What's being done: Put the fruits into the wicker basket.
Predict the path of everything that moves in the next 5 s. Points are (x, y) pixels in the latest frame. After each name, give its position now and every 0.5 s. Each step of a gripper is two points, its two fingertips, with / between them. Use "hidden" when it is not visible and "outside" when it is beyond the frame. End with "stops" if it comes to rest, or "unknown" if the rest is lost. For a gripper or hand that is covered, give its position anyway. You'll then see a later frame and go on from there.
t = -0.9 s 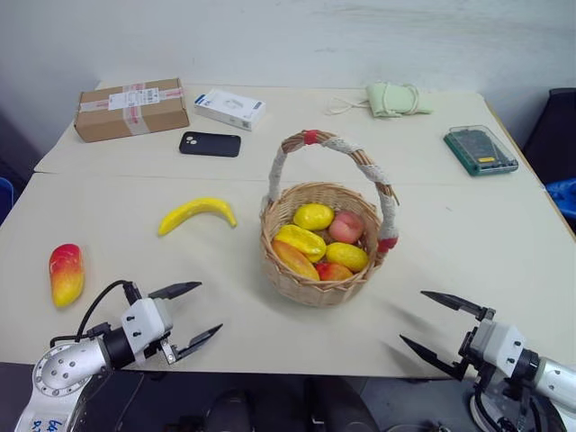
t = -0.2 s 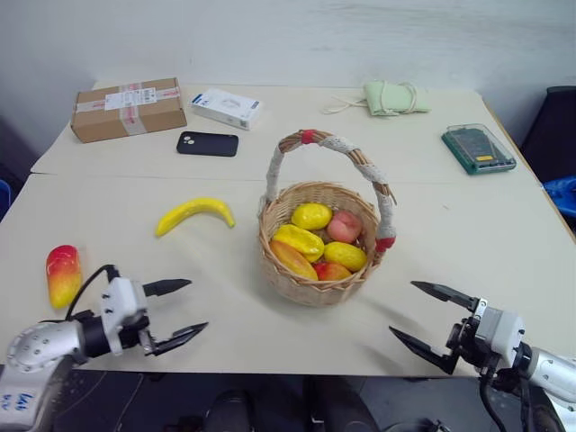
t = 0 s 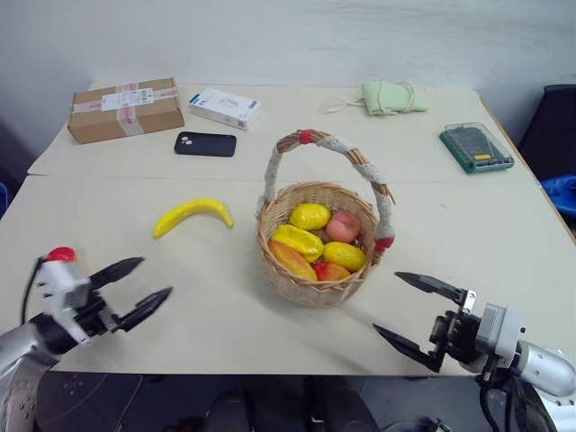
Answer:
red and yellow mango: (61, 278) (68, 269) (66, 274) (69, 269) (181, 259) (292, 248) (337, 247) (351, 251) (338, 250) (340, 249) (351, 250)
yellow banana: (193, 212) (202, 209) (199, 210) (193, 211) (194, 211) (194, 211) (193, 210) (210, 204) (193, 209) (201, 212) (205, 216)
wicker basket: (322, 232) (332, 234) (329, 234) (324, 233) (324, 233) (325, 233) (325, 233) (341, 234) (327, 234) (328, 233) (340, 233)
left gripper: (145, 258)/(174, 288) outside (23, 263)/(68, 259) (74, 274)/(86, 273) (173, 245)/(181, 266) (273, 216)/(275, 258) (177, 211)/(194, 237) (69, 228)/(98, 235) (177, 200)/(198, 220) (184, 212)/(194, 220) (187, 210)/(198, 224)
right gripper: (394, 273)/(373, 324) (369, 239)/(341, 301) (360, 248)/(338, 309) (362, 248)/(339, 306) (404, 264)/(370, 313) (446, 279)/(402, 319) (453, 262)/(405, 304) (432, 234)/(386, 283) (430, 226)/(383, 274) (427, 222)/(379, 269) (445, 236)/(401, 276)

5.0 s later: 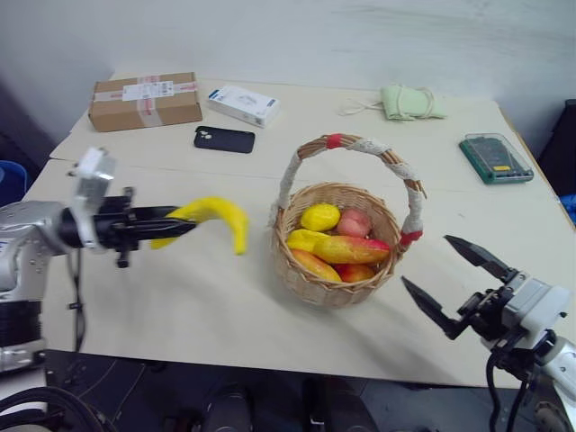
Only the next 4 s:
red and yellow mango: (351, 250) (346, 250) (340, 249) (346, 250) (353, 257) (439, 238) (497, 222) (496, 220) (491, 218)
yellow banana: (205, 216) (258, 218) (310, 221) (328, 221) (335, 226) (433, 208) (499, 195) (499, 196) (492, 195)
wicker basket: (340, 233) (335, 233) (330, 233) (336, 233) (346, 237) (437, 218) (498, 203) (499, 203) (492, 203)
left gripper: (187, 210)/(198, 224) (221, 213)/(230, 241) (254, 215)/(261, 258) (223, 222)/(223, 270) (231, 224)/(227, 274) (249, 226)/(242, 272) (254, 221)/(249, 264) (239, 231)/(240, 274) (223, 247)/(229, 288)
right gripper: (445, 236)/(401, 276) (448, 236)/(409, 276) (452, 236)/(417, 276) (399, 217)/(380, 254) (390, 223)/(382, 241) (486, 216)/(479, 222) (550, 203)/(523, 212) (562, 258)/(521, 283) (527, 302)/(494, 340)

